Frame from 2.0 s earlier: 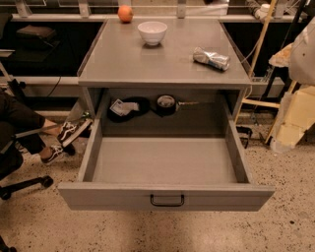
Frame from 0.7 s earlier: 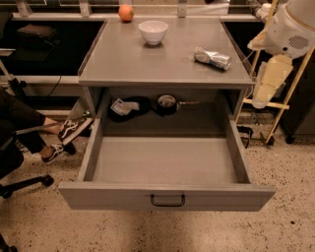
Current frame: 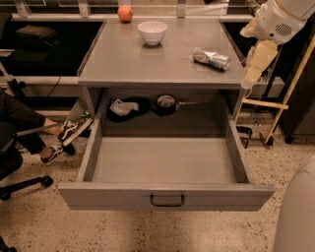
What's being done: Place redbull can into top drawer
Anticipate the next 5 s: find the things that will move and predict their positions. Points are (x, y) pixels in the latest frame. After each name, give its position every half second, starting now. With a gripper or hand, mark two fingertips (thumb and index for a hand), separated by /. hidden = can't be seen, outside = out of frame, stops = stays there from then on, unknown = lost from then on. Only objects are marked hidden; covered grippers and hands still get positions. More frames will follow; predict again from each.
robot gripper: (245, 86)/(241, 33) (243, 86)/(242, 35) (241, 83)/(248, 38) (229, 77)/(245, 39) (224, 71)/(244, 33) (221, 68)/(242, 33) (213, 61)/(237, 32) (210, 63)/(234, 36) (203, 69)/(224, 45) (198, 70)/(220, 47) (196, 72)/(217, 48)
human hand: outside outside (13, 91)/(29, 95) (6, 83)/(15, 81) outside (2, 116)/(7, 115) (2, 115)/(10, 114) (7, 118)/(24, 124) (17, 113)/(33, 120) (23, 115)/(37, 122) (25, 102)/(41, 110)

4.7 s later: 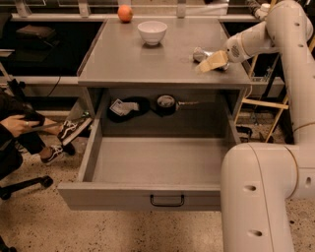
silver and blue Red Bull can: (212, 59) (212, 57) (213, 56) (213, 56) (213, 56) (213, 56) (211, 56) (208, 56) (206, 56) (211, 59) (217, 63)
robot gripper: (197, 71)/(219, 47) (196, 72)/(216, 49) (194, 67)/(215, 46) (192, 60)/(214, 42) (191, 60)/(213, 42) (189, 59)/(209, 43) (191, 58)/(207, 45) (197, 58)/(206, 48) (199, 59)/(207, 50) (206, 62)/(213, 54) (215, 68)/(221, 60)
human hand: (25, 116)/(39, 123) (25, 95)/(41, 103) (15, 98)/(28, 101) (3, 119)/(11, 117) (3, 130)/(21, 134) (4, 133)/(22, 137) (5, 130)/(23, 135) (9, 121)/(26, 125) (2, 117)/(7, 115) outside outside

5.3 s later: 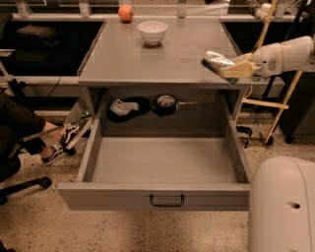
silver and blue Red Bull can: (221, 67) (220, 69) (231, 68) (231, 63) (236, 55) (248, 50) (242, 54) (255, 43) (268, 31) (255, 39) (220, 60)
robot gripper: (221, 73)/(226, 64) (220, 75)/(226, 65) (232, 72)/(237, 63) (231, 67)/(237, 57) (235, 61)/(242, 50) (247, 58)/(254, 46) (241, 61)/(248, 49) (254, 55)/(264, 36) (267, 49)/(281, 23) (255, 56)/(267, 30) (222, 78)/(230, 51)

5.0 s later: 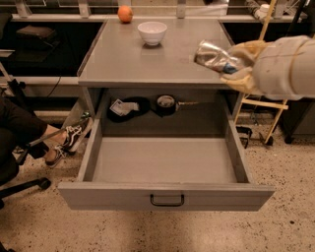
silver and blue Red Bull can: (220, 60) (192, 84) (179, 92) (160, 120) (143, 150) (147, 161) (148, 161) (149, 162) (150, 164) stops
robot gripper: (222, 78)/(230, 51) (196, 100)/(203, 75) (184, 107)/(190, 82) (166, 133)/(168, 110) (150, 157)/(148, 139) (152, 167)/(150, 151) (153, 168)/(150, 151) (158, 173)/(150, 147) (163, 179)/(150, 142) (170, 174)/(157, 128) (181, 147)/(175, 94)
human hand: outside outside outside (2, 156)/(8, 156) (3, 169)/(15, 169) (1, 154)/(4, 155) outside outside outside outside outside

